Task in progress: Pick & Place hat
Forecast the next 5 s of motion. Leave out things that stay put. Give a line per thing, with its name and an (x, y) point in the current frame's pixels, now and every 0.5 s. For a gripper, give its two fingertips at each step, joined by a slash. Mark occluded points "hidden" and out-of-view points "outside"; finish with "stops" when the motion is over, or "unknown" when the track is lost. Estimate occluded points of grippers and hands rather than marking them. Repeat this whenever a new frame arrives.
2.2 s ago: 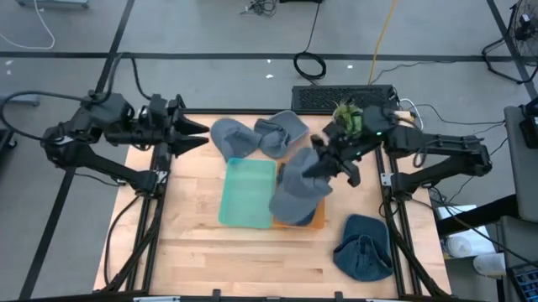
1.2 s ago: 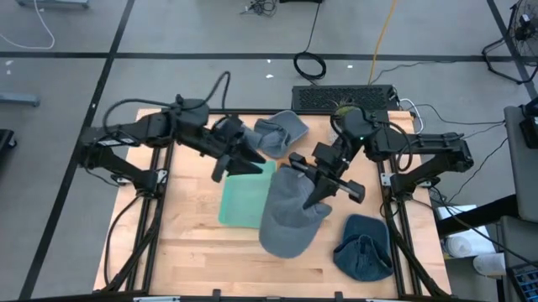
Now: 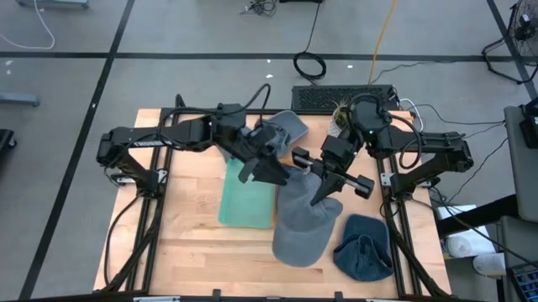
gray baseball cap: (304, 216) (300, 211) (296, 207) (274, 188) (247, 165) (220, 143) (222, 131) (226, 123) (241, 130) (249, 135) (264, 150)
robot's left gripper: (288, 178)/(284, 184) (283, 185)/(278, 189) (278, 184)/(278, 184) (243, 167)/(242, 167) (210, 145)/(210, 145) (195, 124)/(195, 124) (193, 107)/(193, 107) (190, 108)/(190, 108) (213, 112)/(213, 112) (213, 113)/(213, 113) (207, 108)/(198, 119)
robot's right gripper: (310, 202)/(310, 202) (309, 200)/(309, 200) (303, 194)/(302, 193) (299, 176)/(287, 165) (276, 139)/(272, 129) (262, 144)/(261, 137) (258, 154)/(255, 145) (256, 156)/(253, 143) (261, 158)/(254, 145) (259, 155)/(258, 155) (281, 168)/(281, 168)

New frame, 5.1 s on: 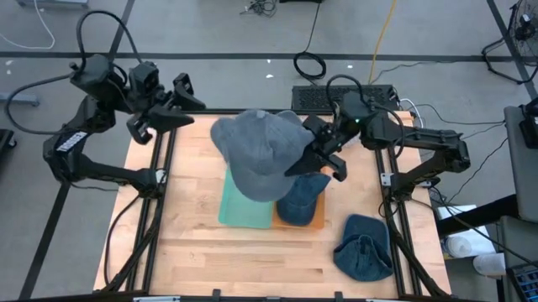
gray baseball cap: (267, 154) (265, 170) (257, 180) (257, 178) (256, 177) (260, 174) (259, 174) (252, 176) (246, 179) (246, 192) (247, 200)
robot's left gripper: (205, 107)/(194, 120) (219, 114)/(205, 126) (242, 130)/(231, 140) (244, 149)/(233, 157) (246, 149)/(242, 151) (244, 156)/(244, 156) (228, 154)/(228, 154) (236, 162)/(236, 163) (242, 169)/(242, 169) (251, 185)/(250, 185) (251, 187)/(251, 187)
robot's right gripper: (285, 174)/(285, 174) (287, 184)/(287, 184) (282, 191)/(282, 191) (282, 190)/(282, 190) (279, 188)/(279, 188) (277, 183)/(275, 181) (308, 176)/(297, 169) (317, 139)/(311, 126) stops

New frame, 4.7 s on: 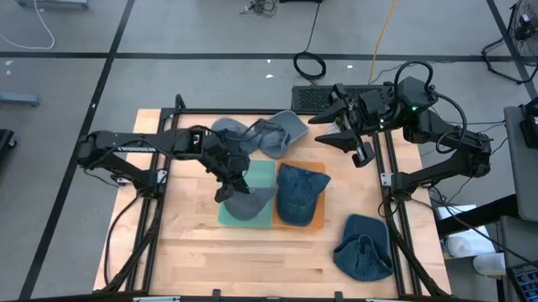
robot's left gripper: (248, 191)/(248, 192) (251, 185)/(251, 185) (248, 170)/(248, 170) (250, 172)/(250, 172) (254, 176)/(254, 176) (253, 164)/(255, 170) (250, 153)/(254, 167) (241, 141)/(239, 159) (216, 133)/(205, 150) (215, 140)/(203, 157) (214, 146)/(202, 163)
robot's right gripper: (315, 137)/(309, 122) (315, 137)/(309, 122) (308, 139)/(303, 124) (306, 139)/(301, 125) (306, 139)/(301, 125) (306, 139)/(301, 125) (306, 139)/(301, 125) (302, 142)/(296, 122) (312, 178)/(307, 159) (338, 215)/(333, 195) (349, 222)/(340, 201)

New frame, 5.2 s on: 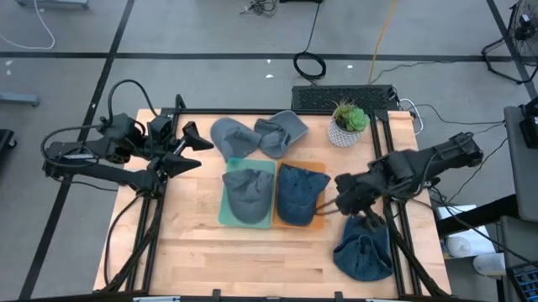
dark blue baseball cap: (364, 248) (364, 248) (364, 248) (364, 250) (362, 254) (353, 250) (329, 227) (297, 170) (283, 122) (279, 98) (273, 91)
robot's left gripper: (214, 146)/(201, 164) (214, 147)/(201, 163) (214, 147)/(201, 162) (217, 147)/(204, 162) (220, 150)/(209, 164) (220, 148)/(210, 162) (219, 135)/(210, 145) (216, 121)/(207, 120) (218, 104)/(207, 101) (242, 113)/(233, 106) (252, 111)/(243, 103)
robot's right gripper: (353, 227)/(341, 208) (359, 237)/(346, 220) (355, 241)/(341, 226) (356, 241)/(344, 230) (349, 237)/(349, 237) (345, 230)/(345, 230) (339, 208)/(339, 208) (318, 162)/(318, 162) (298, 116)/(298, 116) (295, 101)/(295, 101) (288, 100)/(288, 100)

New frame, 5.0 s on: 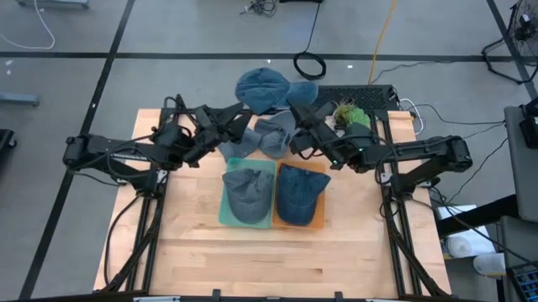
dark blue baseball cap: (273, 91) (269, 98) (263, 102) (264, 135) (230, 178) (223, 193) (226, 191) (226, 202) (241, 199) (252, 197) (254, 199)
robot's left gripper: (252, 111)/(243, 103) (256, 106)/(248, 98) (253, 105)/(253, 104) (244, 114)/(243, 114) (223, 172)/(223, 172) (217, 177)/(217, 177) (216, 176)/(216, 176) (220, 190)/(220, 190) (228, 190)/(228, 190) (242, 188)/(242, 188) (244, 189)/(244, 189)
robot's right gripper: (288, 100)/(288, 100) (281, 108)/(281, 108) (279, 110)/(279, 110) (289, 136)/(295, 128) (297, 166)/(298, 158) (297, 152)/(297, 144) (279, 149)/(274, 140) (272, 140)/(266, 132) (271, 152)/(262, 143) (272, 167)/(261, 157) (271, 172)/(259, 162)

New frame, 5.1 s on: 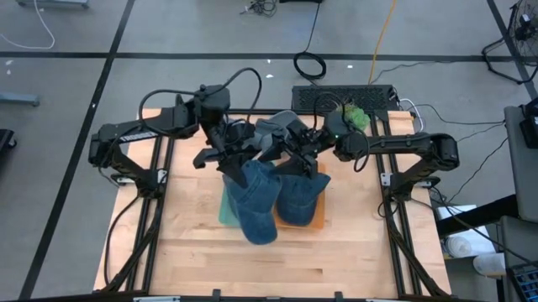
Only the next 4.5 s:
dark blue baseball cap: (254, 200) (253, 200) (254, 205) (254, 210) (255, 210) (260, 196) (275, 180) (293, 179) (301, 180) (301, 191)
robot's left gripper: (245, 187)/(245, 187) (244, 186)/(244, 186) (238, 191)/(238, 191) (245, 193)/(245, 193) (244, 193)/(244, 193) (245, 187)/(242, 187) (233, 145)/(223, 147) (208, 117)/(198, 120) (187, 103)/(178, 107) (187, 102)/(177, 106)
robot's right gripper: (270, 171)/(259, 161) (272, 172)/(262, 165) (268, 171)/(259, 161) (276, 181)/(264, 172) (278, 180)/(273, 178) (285, 175)/(285, 175) (309, 176)/(309, 176) (307, 179)/(307, 179) (309, 174)/(309, 174) (309, 186)/(309, 186)

